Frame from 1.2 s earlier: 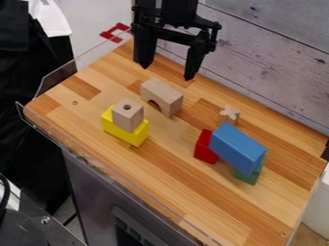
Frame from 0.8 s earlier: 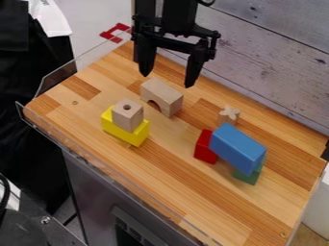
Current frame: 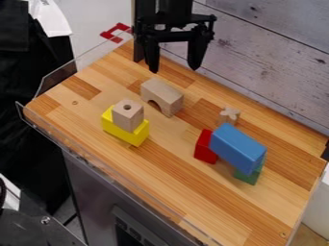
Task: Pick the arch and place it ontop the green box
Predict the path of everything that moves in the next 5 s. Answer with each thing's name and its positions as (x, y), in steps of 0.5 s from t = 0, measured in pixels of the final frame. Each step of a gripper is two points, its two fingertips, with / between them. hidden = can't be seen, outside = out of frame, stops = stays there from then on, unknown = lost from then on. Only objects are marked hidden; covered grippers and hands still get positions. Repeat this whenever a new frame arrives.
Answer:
wooden arch block: (162, 97) (162, 97) (162, 97) (162, 97) (162, 97) (159, 100) (161, 94) (190, 93) (226, 106) (238, 115) (240, 123)
black robot gripper: (154, 72)/(194, 69) (146, 84)/(181, 74) (146, 93)/(178, 81) (147, 93)/(178, 82) (146, 97)/(176, 87) (147, 101)/(172, 93) (152, 95)/(174, 87) (182, 97)/(206, 87) (220, 111)/(243, 98) (233, 119)/(255, 105) (237, 127)/(257, 113)

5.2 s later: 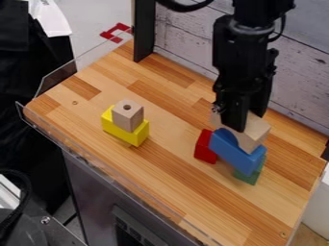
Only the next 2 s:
wooden arch block: (241, 127) (242, 129) (244, 131) stops
black robot gripper: (238, 130)/(258, 116) (240, 133)/(259, 118) (241, 136)/(261, 120) (237, 139)/(263, 119) (234, 141)/(265, 118)

